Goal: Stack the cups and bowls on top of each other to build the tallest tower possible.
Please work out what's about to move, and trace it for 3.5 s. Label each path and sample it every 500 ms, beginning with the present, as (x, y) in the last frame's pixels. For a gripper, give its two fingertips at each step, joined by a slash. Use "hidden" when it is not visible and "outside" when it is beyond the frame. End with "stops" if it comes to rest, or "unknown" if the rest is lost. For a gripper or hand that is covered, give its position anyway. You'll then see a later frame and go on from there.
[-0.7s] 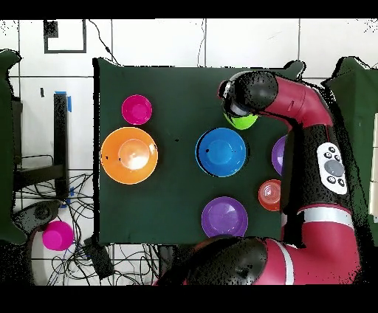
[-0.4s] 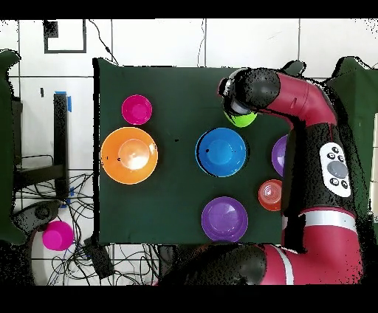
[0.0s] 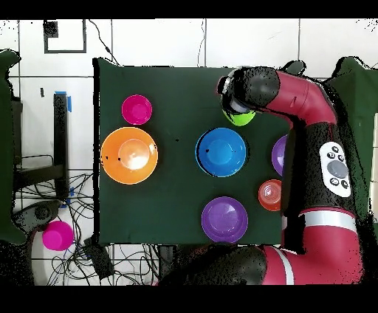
green bowl: (238, 109) (235, 107) (231, 105) (227, 104) (224, 104) (226, 106) (230, 104) (233, 99)
gripper: (233, 91)/(233, 91) (230, 90)/(230, 90) (226, 87)/(226, 87) (221, 86)/(221, 86) (215, 89)/(215, 89) (218, 90)/(218, 90) (224, 84)/(224, 84) (227, 78)/(227, 78)

